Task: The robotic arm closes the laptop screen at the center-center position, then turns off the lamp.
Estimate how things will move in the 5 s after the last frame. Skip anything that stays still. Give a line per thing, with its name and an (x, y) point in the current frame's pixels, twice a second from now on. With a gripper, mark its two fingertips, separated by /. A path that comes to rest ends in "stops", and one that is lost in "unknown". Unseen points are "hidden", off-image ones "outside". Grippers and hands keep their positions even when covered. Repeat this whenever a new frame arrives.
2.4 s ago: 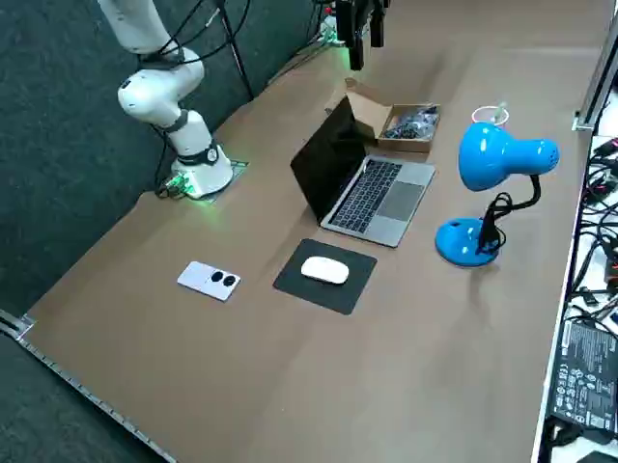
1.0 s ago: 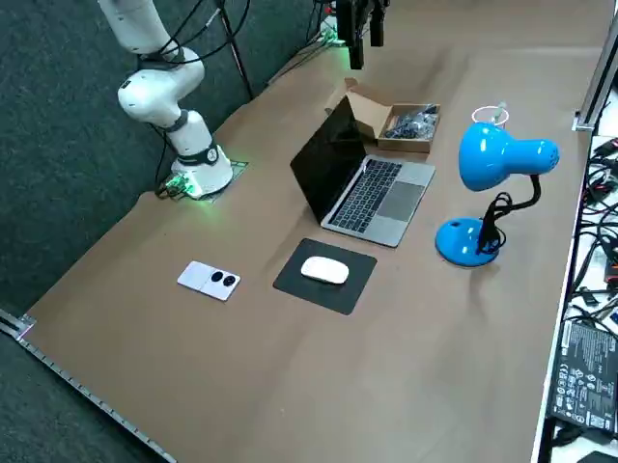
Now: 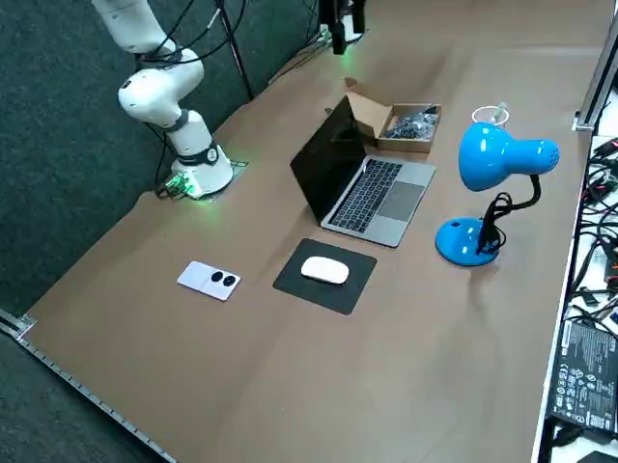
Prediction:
silver laptop: (359, 179) (359, 179) (359, 179) (359, 179) (359, 179) (359, 179) (359, 179) (360, 179) (363, 180) (372, 184) (374, 190)
black robot gripper: (340, 53)/(359, 32) (303, 54)/(322, 35) (292, 72)/(308, 56) (286, 93)/(299, 80) (286, 111)/(297, 99) (293, 123)/(301, 115) (299, 136)/(305, 131) (310, 138)/(314, 134) (323, 140)/(327, 135) (344, 144)/(348, 139) (366, 160)/(370, 156)

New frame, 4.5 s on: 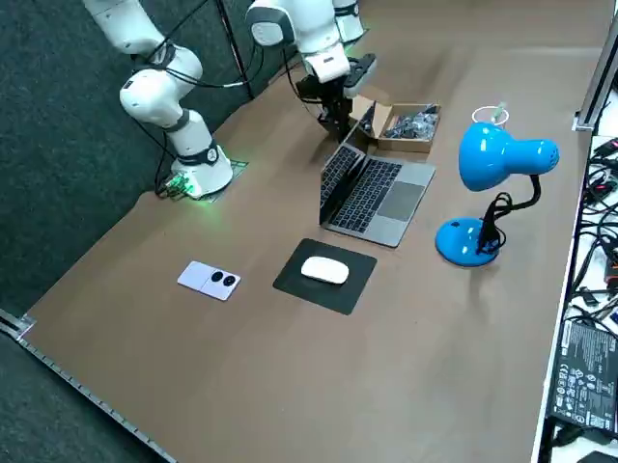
silver laptop: (372, 184) (374, 190) (377, 195) (379, 200) stops
black robot gripper: (344, 144)/(348, 139) (366, 160)/(370, 156) (388, 177)/(392, 172) (407, 191)/(411, 186) (410, 189)/(413, 184) (410, 182)/(414, 177) (406, 165)/(410, 160) (409, 154)/(413, 150) (415, 147)/(419, 143) (421, 140)/(426, 136) (432, 148)/(437, 144)

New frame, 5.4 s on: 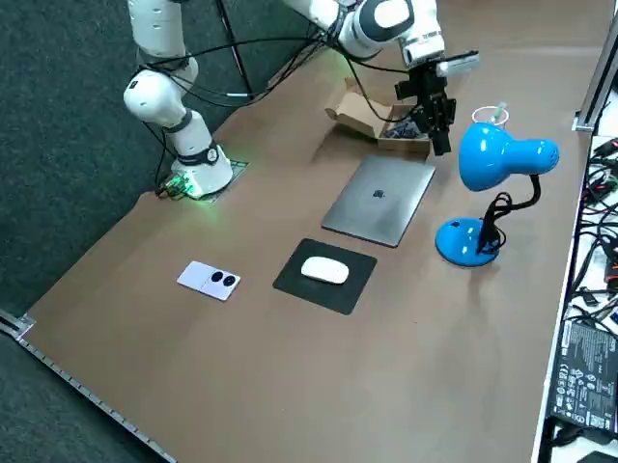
black robot gripper: (440, 154)/(446, 151) (444, 170)/(450, 167) (448, 184)/(453, 181) (451, 196)/(457, 194) (454, 206)/(460, 203) (455, 210)/(461, 207) (456, 214)/(462, 211) (457, 217)/(462, 214) (456, 221)/(462, 218) stops

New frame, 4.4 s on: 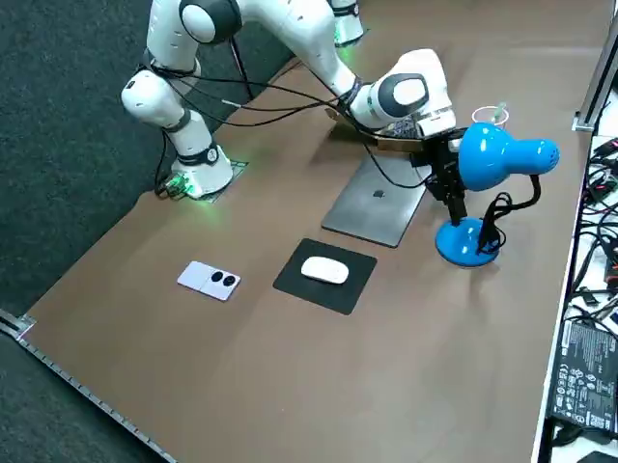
black robot gripper: (456, 225)/(462, 221) (456, 225)/(462, 221) (456, 225)/(462, 221) (457, 225)/(463, 221) (458, 225)/(463, 221) (459, 225)/(464, 221) (459, 225)/(465, 221) (460, 225)/(466, 222) (461, 226)/(467, 223) (465, 227)/(471, 224) (468, 219)/(474, 217)

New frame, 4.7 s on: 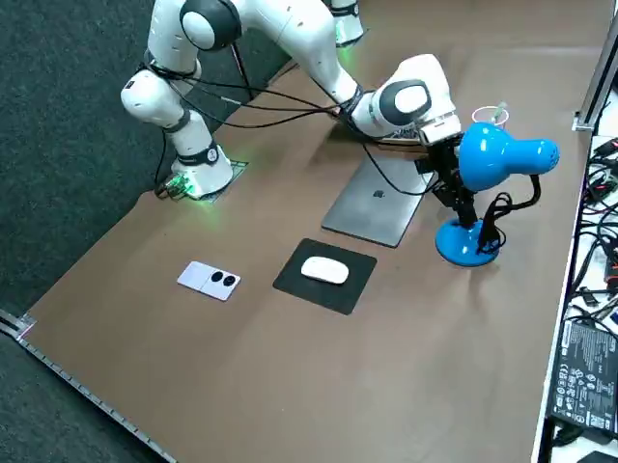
black robot gripper: (466, 228)/(472, 225) (469, 215)/(475, 212) (472, 203)/(478, 200) (470, 187)/(476, 184) (448, 152)/(455, 149) (423, 115)/(433, 111) (395, 76)/(411, 68) (370, 54)/(390, 42) (348, 48)/(370, 32) (335, 49)/(357, 29) (338, 64)/(361, 42)

